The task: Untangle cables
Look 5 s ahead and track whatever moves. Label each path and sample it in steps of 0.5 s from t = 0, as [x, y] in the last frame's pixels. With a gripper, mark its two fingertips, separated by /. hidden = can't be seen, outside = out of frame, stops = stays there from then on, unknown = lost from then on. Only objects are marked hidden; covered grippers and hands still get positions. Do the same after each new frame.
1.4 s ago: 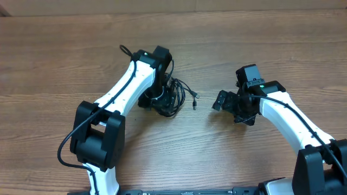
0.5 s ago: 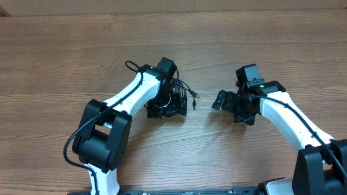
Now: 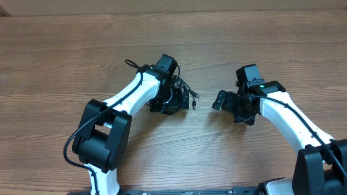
robot's left gripper: [165, 110]/[188, 108] [166, 107]/[189, 105] [166, 106]/[189, 104] [179, 105]/[179, 105] [183, 109]/[183, 109] [186, 117]/[197, 120] [180, 113]/[190, 116] [173, 105]/[184, 107] [172, 108]/[180, 109] [169, 112]/[177, 114] [172, 113]/[172, 113]

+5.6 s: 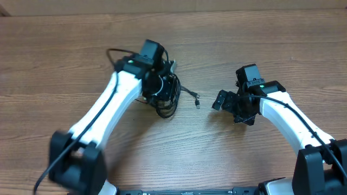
thick black USB cable: [168, 96] [169, 91] [166, 113] [171, 114] [176, 116] [181, 118] [181, 117] [182, 120] [181, 120] stops
thin black cable: [172, 94] [165, 88] [163, 104] [170, 105] [177, 106] [184, 107] [185, 106] [187, 108] [188, 109] [191, 112] [194, 115]
robot's left gripper: [173, 98]/[173, 98] [166, 64]/[166, 64] [167, 67]/[167, 67] [181, 82]/[181, 82] [173, 108]/[173, 108] [177, 85]/[177, 85] [177, 95]/[177, 95] [201, 127]/[201, 127] [201, 127]/[201, 127] [160, 92]/[182, 100] [171, 96]/[186, 96]
robot's right gripper: [214, 108]/[237, 118] [214, 107]/[237, 118] [214, 107]/[237, 118] [214, 108]/[237, 118] [212, 115]/[235, 126] [200, 112]/[211, 117] [197, 95]/[204, 100] [188, 92]/[196, 102] [189, 97]/[189, 97] [181, 96]/[181, 96] [181, 100]/[181, 100]

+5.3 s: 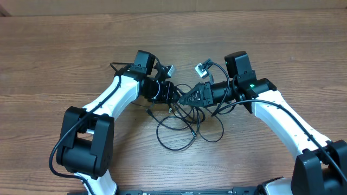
thin black cable: [196, 116] [195, 115] [194, 113] [193, 110] [192, 106] [190, 101] stops
robot's left gripper: [179, 100]/[181, 99] [178, 100]/[179, 100] [178, 101]/[178, 101] [175, 102]/[175, 102] [169, 100]/[169, 100] [169, 100]/[169, 100] [162, 99]/[170, 97] [165, 95]/[171, 93] [162, 94]/[168, 90] [171, 96]/[173, 95] [172, 96]/[173, 96]
robot's right gripper: [181, 101]/[181, 101] [173, 104]/[173, 104] [167, 82]/[167, 82] [170, 94]/[170, 94] [176, 106]/[176, 106] [163, 78]/[163, 78] [170, 97]/[170, 97] [166, 108]/[166, 108] [162, 117]/[162, 117] [158, 113]/[158, 113] [162, 88]/[162, 88]

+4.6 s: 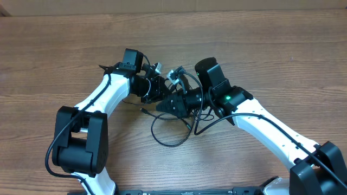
thick black USB cable: [175, 114] [175, 114] [175, 113] [175, 113] [176, 114] [175, 116] [174, 118] [173, 119] [171, 120] [165, 118] [165, 116]
thin black cable: [189, 105] [189, 101] [192, 94] [197, 89] [199, 85] [199, 86] [191, 87] [181, 88] [172, 90] [166, 87] [174, 87]
robot's left gripper: [172, 96]/[173, 96] [172, 96]/[173, 96] [164, 101]/[179, 97] [172, 101]/[181, 104] [191, 101]/[195, 115] [201, 97]/[202, 100] [200, 96]/[200, 96] [180, 74]/[180, 74] [153, 67]/[153, 67] [164, 72]/[164, 72] [169, 76]/[169, 76]
robot's right gripper: [158, 107]/[158, 107] [160, 82]/[160, 82] [167, 77]/[167, 77] [185, 65]/[185, 65] [187, 55]/[187, 55] [186, 55]/[186, 55] [211, 59]/[212, 60] [216, 70]/[236, 83] [195, 94]/[213, 98] [183, 112]/[195, 108] [182, 107]/[191, 104]

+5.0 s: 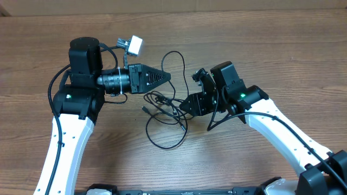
thick black USB cable: [165, 116] [161, 119] [161, 116] [163, 119] [161, 126] [160, 132] [159, 135] [166, 125] stops
thin black cable: [174, 87] [170, 88] [169, 87] [169, 88] [164, 85] [158, 86] [156, 96] [163, 91] [166, 89] [167, 87] [169, 86]
robot's left gripper: [169, 76]/[169, 76] [170, 77]/[170, 77] [170, 77]/[170, 77] [170, 76]/[170, 76] [169, 71]/[169, 71] [140, 56]/[140, 56] [139, 65]/[139, 65] [156, 70]/[156, 70] [159, 67]/[160, 67] [169, 65]/[170, 64] [163, 78]/[182, 75]
robot's right gripper: [182, 107]/[191, 104] [174, 111]/[184, 107] [168, 102]/[183, 96] [171, 105]/[186, 94] [181, 108]/[181, 108] [176, 128]/[177, 127] [175, 130]/[175, 130] [186, 117]/[187, 116] [187, 115]/[187, 115] [182, 122]/[182, 122] [183, 122]/[183, 122]

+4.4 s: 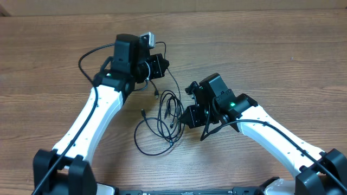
robot's left gripper: [168, 63]/[168, 63] [167, 74]/[186, 72] [154, 91]/[161, 90] [161, 101]/[168, 101] [162, 103]/[169, 104] [165, 108]/[173, 109] [160, 108]/[167, 108] [163, 107]/[165, 107] [164, 92]/[164, 92] [142, 80]/[143, 80] [156, 98]/[156, 98]
robot's right gripper: [181, 121]/[181, 121] [183, 122]/[183, 122] [183, 122]/[184, 121] [183, 121]/[184, 121] [183, 121]/[184, 121] [183, 121]/[183, 120] [183, 120]/[184, 120] [183, 120]/[184, 120] [184, 119]/[185, 119] [186, 119]/[187, 119] [176, 111]/[188, 109]

